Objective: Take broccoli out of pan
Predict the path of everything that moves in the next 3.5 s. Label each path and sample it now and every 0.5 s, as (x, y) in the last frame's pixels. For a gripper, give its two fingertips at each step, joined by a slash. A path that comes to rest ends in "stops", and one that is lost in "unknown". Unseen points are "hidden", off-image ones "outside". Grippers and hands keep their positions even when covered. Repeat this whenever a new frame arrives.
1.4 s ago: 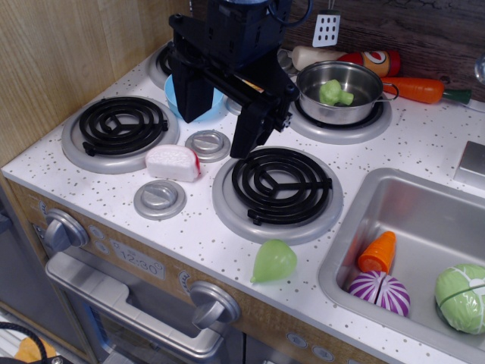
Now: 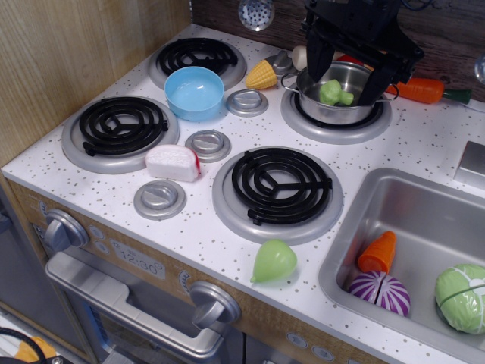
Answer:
green toy broccoli: (335, 93) (335, 93) (335, 93) (336, 94) (337, 94) (335, 92) (329, 80) (308, 51)
black robot gripper: (315, 81)/(364, 105) (312, 75)/(354, 96) (315, 74)/(353, 94) (321, 80)/(357, 100) (320, 87)/(355, 105) (316, 89)/(345, 104) (313, 79)/(337, 90) (292, 49)/(319, 62)

